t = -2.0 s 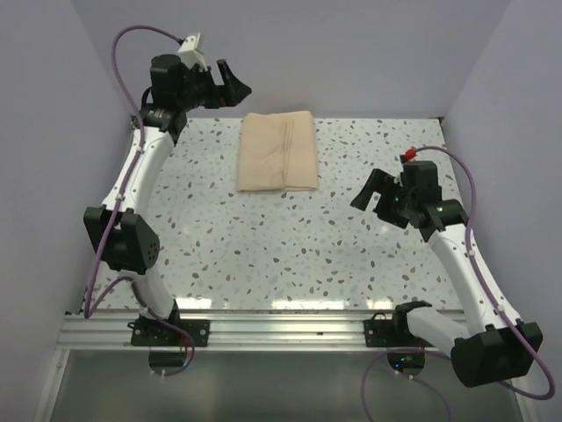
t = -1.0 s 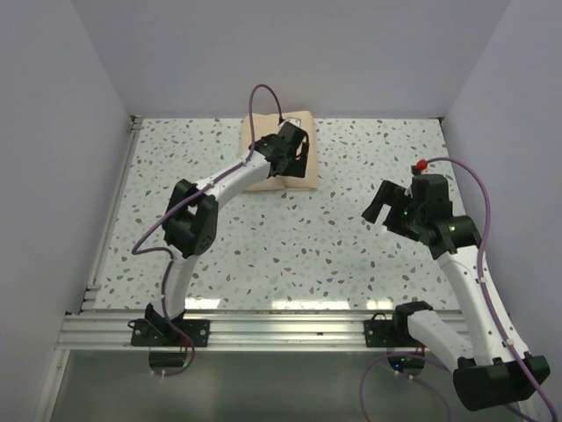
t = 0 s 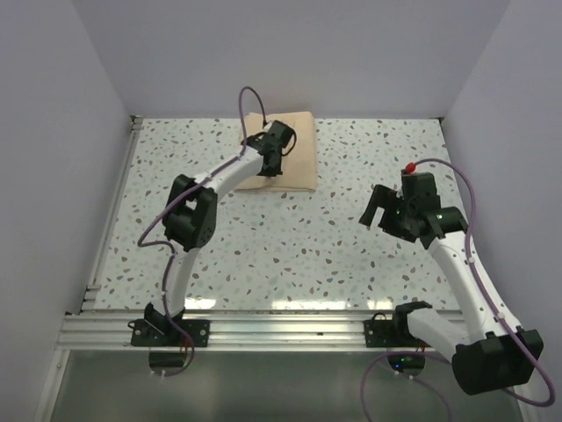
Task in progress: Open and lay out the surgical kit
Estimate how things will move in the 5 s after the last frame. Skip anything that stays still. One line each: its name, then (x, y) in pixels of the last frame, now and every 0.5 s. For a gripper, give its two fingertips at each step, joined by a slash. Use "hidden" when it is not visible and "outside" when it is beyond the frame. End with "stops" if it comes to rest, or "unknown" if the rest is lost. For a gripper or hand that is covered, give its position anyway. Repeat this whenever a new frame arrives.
beige cloth wrap: (278, 152) (254, 155) (249, 156) (249, 156) (255, 157) (272, 162) (295, 168) (303, 170) (295, 174) stops
robot's left gripper: (266, 172)/(266, 172) (151, 165)/(178, 151) (168, 196)/(193, 184) (175, 205)/(199, 192) (178, 209)/(201, 194) (180, 199)/(202, 186) (200, 192)/(215, 185) (213, 188)/(213, 188) (199, 194)/(202, 193) (181, 201)/(203, 192) (182, 201)/(203, 192)
robot's right gripper: (361, 220)/(390, 231) (337, 181)/(364, 190) (259, 156)/(285, 159) (249, 182)/(270, 180) (272, 178)/(272, 178) (352, 154)/(352, 154) (382, 189)/(382, 189) (408, 198)/(434, 206) (377, 141)/(398, 157) (355, 128)/(370, 144) (368, 124)/(384, 138)

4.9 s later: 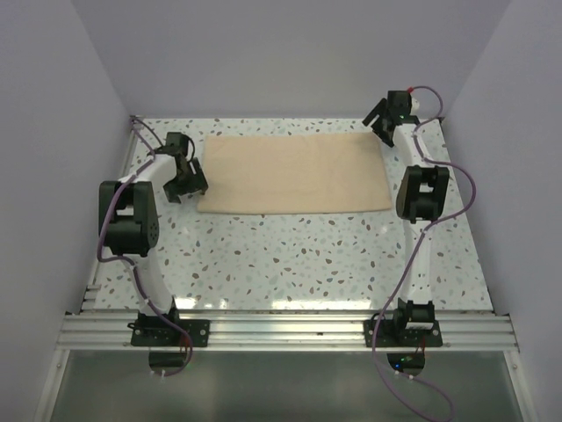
beige cloth wrap: (295, 174) (295, 174) (295, 174) (295, 174) (295, 174) (295, 174) (293, 175) (293, 190) (295, 209) stops
robot's left gripper: (182, 201)/(203, 193) (183, 200)/(204, 192) (183, 200)/(204, 192) (183, 200)/(204, 192) (183, 200)/(204, 192) (177, 177)/(199, 170) (166, 168)/(190, 158) (159, 171)/(185, 159) (159, 196)/(184, 181) (172, 244)/(197, 229) (188, 244)/(210, 230)
robot's right gripper: (367, 125)/(383, 139) (371, 125)/(384, 136) (368, 132)/(381, 142) (371, 136)/(376, 140) (374, 141)/(374, 141) (372, 145)/(372, 145) (331, 137)/(331, 137) (346, 213)/(346, 213) (370, 268)/(400, 279) (372, 254)/(405, 264) (368, 246)/(402, 253)

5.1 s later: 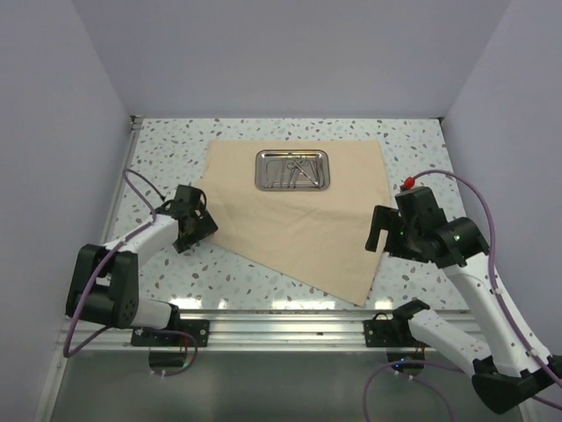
beige cloth wrap: (295, 209) (296, 209) (298, 215) (294, 228) (294, 229) (294, 229) (290, 227) (286, 225) stops
robot's left gripper: (190, 245)/(211, 232) (202, 228)/(206, 226) (219, 240)/(219, 240) (207, 290)/(230, 280) (208, 216)/(238, 207) (208, 165)/(228, 160) (204, 159)/(223, 153) (203, 157)/(224, 151) (223, 148)/(239, 143) (243, 164)/(254, 162) (247, 164)/(247, 164)
robot's right gripper: (367, 245)/(401, 252) (364, 240)/(397, 246) (367, 238)/(401, 244) (369, 221)/(404, 228) (365, 189)/(395, 197) (361, 152)/(375, 157) (364, 160)/(387, 170) (379, 157)/(401, 169) (368, 149)/(388, 162) (368, 149)/(390, 162) (368, 156)/(391, 169)

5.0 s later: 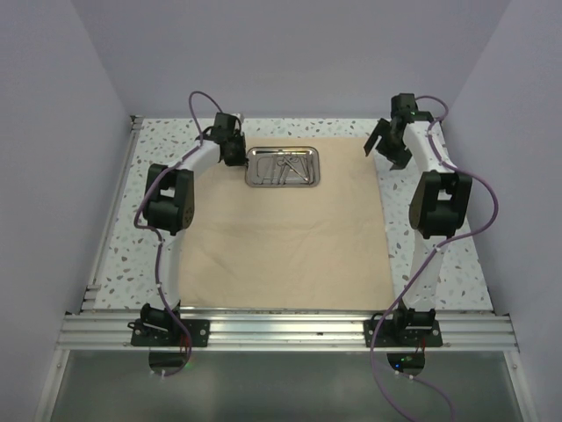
steel instrument tray: (282, 166) (261, 168) (248, 169) stops
steel tweezers: (272, 179) (251, 180) (238, 181) stops
thin steel instrument: (258, 169) (237, 170) (223, 171) stops
steel scissors: (292, 167) (271, 168) (258, 169) stops
robot's left gripper: (247, 164)/(247, 164) (226, 165)/(226, 165) (207, 165)/(210, 165) (203, 145)/(222, 142) (233, 166)/(243, 165) (230, 174)/(238, 174) (232, 175)/(234, 175) (232, 174)/(234, 174) (231, 155)/(231, 155) (229, 175)/(234, 175) (231, 181)/(234, 181)

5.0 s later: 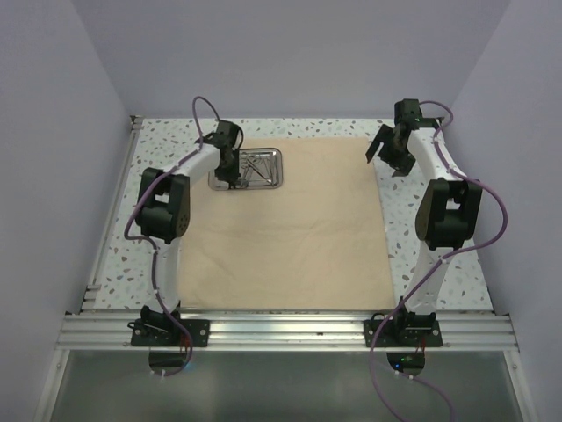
steel tweezers: (235, 181) (235, 181) (226, 189) (216, 198) (216, 236) (219, 248) stops
robot's left gripper: (231, 181)/(234, 182) (234, 182)/(234, 182) (232, 168)/(232, 168) (217, 199)/(217, 199) (213, 251)/(213, 251) (205, 259)/(229, 256) (207, 175)/(234, 172) (218, 160)/(238, 157) (217, 171)/(235, 168) stops
robot's right gripper: (370, 162)/(393, 175) (370, 163)/(393, 175) (370, 163)/(393, 175) (371, 164)/(394, 177) (372, 185)/(394, 202) (374, 187)/(397, 205) (375, 175)/(398, 191) (375, 170)/(400, 184) (373, 174)/(397, 188) (370, 178)/(394, 192) (371, 180)/(394, 193)

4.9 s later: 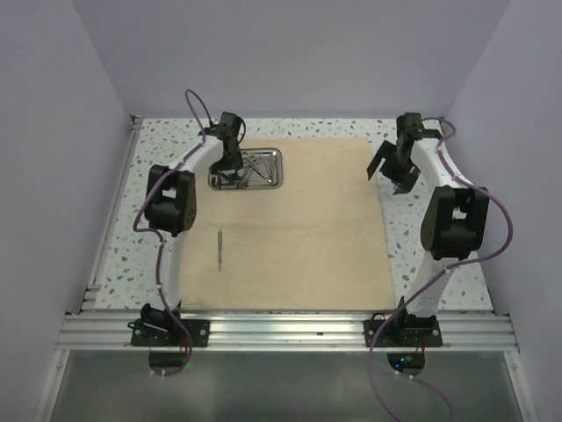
thin steel instrument: (221, 175) (221, 174) (220, 173) (220, 173) (220, 173) (220, 173) (220, 173) (224, 177) (227, 179) (224, 185) (219, 199)
robot's left gripper: (219, 174)/(234, 171) (226, 171)/(227, 170) (228, 163)/(228, 163) (217, 165)/(232, 162) (223, 185)/(233, 184) (225, 179)/(234, 177) (226, 182)/(232, 181) (227, 185)/(233, 184) (230, 182)/(232, 182) (231, 180)/(231, 180) (228, 169)/(228, 169)

